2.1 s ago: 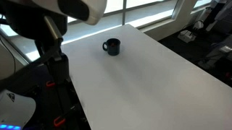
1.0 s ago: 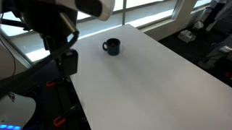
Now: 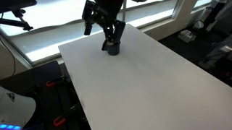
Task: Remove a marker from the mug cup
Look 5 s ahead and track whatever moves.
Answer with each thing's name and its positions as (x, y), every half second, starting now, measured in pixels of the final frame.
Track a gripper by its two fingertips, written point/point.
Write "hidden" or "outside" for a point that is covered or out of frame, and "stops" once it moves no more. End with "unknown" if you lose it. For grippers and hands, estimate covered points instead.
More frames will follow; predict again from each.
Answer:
gripper: (104, 49)/(88, 36) (110, 41)/(94, 31) (121, 39)/(103, 32) (134, 20)/(114, 24) (142, 8)/(123, 19) (144, 6)/(125, 16) outside/(124, 11) (134, 3)/(121, 13) (126, 8)/(116, 16) (122, 17)/(112, 24) (120, 22)/(111, 29)

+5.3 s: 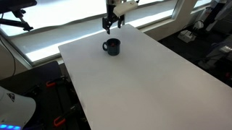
gripper: (119, 28)/(110, 33) (119, 31)/(109, 36) (119, 37)/(109, 42) (119, 39)/(109, 44) (118, 40)/(108, 45) (118, 42)/(109, 46) (116, 45)/(110, 47) (113, 46)/(112, 47) (114, 45)/(111, 47) (114, 45)/(111, 46) (117, 40)/(110, 44)

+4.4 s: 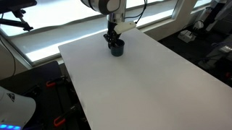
gripper: (114, 45)/(111, 46) (116, 42)/(110, 45) (118, 38)/(110, 43) (118, 39)/(109, 44) (118, 41)/(109, 46) (116, 44)/(111, 47) (114, 44)/(114, 45) (115, 45)/(113, 46) (118, 43)/(111, 47) (120, 43)/(111, 48) (121, 44)/(112, 48)

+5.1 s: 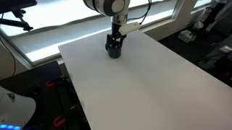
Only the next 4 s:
red-capped marker: (116, 48) (116, 46) (117, 43) (118, 40) (123, 25) (127, 29) (125, 43) (120, 53) (117, 59)
gripper: (121, 44)/(112, 48) (119, 45)/(116, 47) (118, 46)/(117, 47) (121, 36)/(120, 37) (126, 20)/(125, 21) (130, 25)/(128, 26) (127, 40)/(125, 41) (121, 52)/(119, 53) (119, 59)/(117, 59)

